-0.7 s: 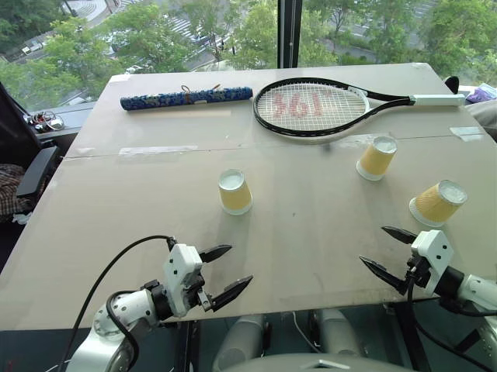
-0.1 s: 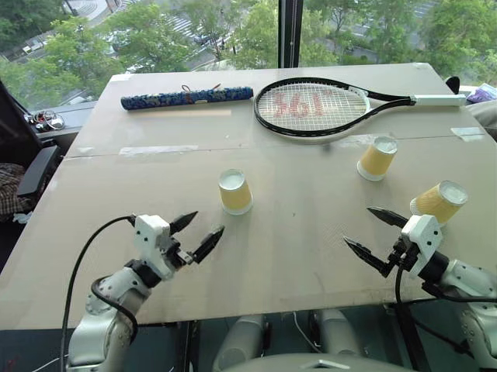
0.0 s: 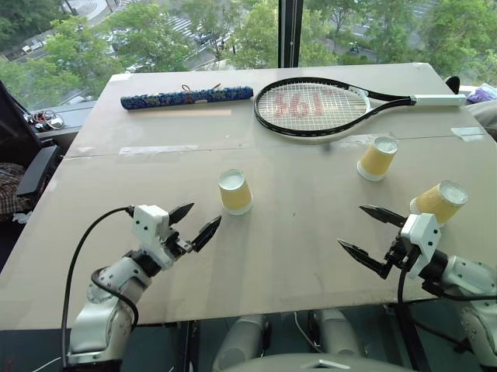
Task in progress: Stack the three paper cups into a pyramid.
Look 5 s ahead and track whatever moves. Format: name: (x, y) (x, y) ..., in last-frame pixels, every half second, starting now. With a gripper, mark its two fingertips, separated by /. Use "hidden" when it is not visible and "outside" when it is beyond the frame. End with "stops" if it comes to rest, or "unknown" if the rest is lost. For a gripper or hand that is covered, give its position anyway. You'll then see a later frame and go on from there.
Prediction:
yellow paper cup: (235, 192) (247, 193) (259, 195) (272, 196) (278, 198) stops
yellow paper cup: (439, 204) (439, 204) (439, 204) (439, 204) (439, 204) (439, 204) (437, 202) (432, 198) (336, 196) (314, 200) (310, 200)
left gripper: (194, 203)/(221, 216) (222, 197)/(242, 210) (249, 191)/(263, 204) (269, 185)/(280, 202) (263, 189)/(275, 212) (256, 204)/(265, 237) (274, 211)/(279, 254) (273, 208)/(281, 250) (241, 227)/(251, 266) (231, 228)/(244, 266) (230, 231)/(243, 270)
right gripper: (360, 206)/(337, 239) (358, 208)/(335, 242) (357, 209)/(333, 244) (358, 213)/(333, 247) (378, 213)/(348, 243) (430, 199)/(390, 219) (464, 183)/(422, 192) (456, 188)/(425, 191) (350, 180)/(329, 197) (324, 184)/(307, 202) (334, 169)/(312, 193)

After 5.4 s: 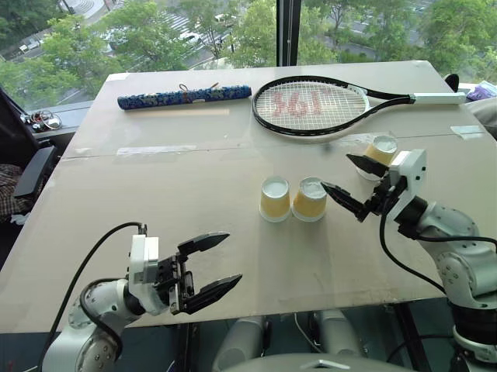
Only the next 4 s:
yellow paper cup: (377, 159) (376, 159) (376, 157) (365, 157) (301, 159) (299, 165) (297, 171) (297, 174) (302, 175)
left gripper: (230, 234)/(242, 274) (230, 231)/(242, 272) (229, 231)/(242, 271) (225, 224)/(240, 262) (214, 231)/(228, 266) (216, 226)/(232, 260) (218, 223)/(235, 256) (218, 223)/(236, 256) (211, 234)/(231, 262)
right gripper: (346, 155)/(321, 183) (390, 136)/(359, 150) (387, 142)/(365, 146) (376, 140)/(357, 148) (309, 134)/(290, 159) (307, 140)/(287, 166) (307, 145)/(286, 174) (310, 147)/(294, 184) (354, 175)/(340, 212)

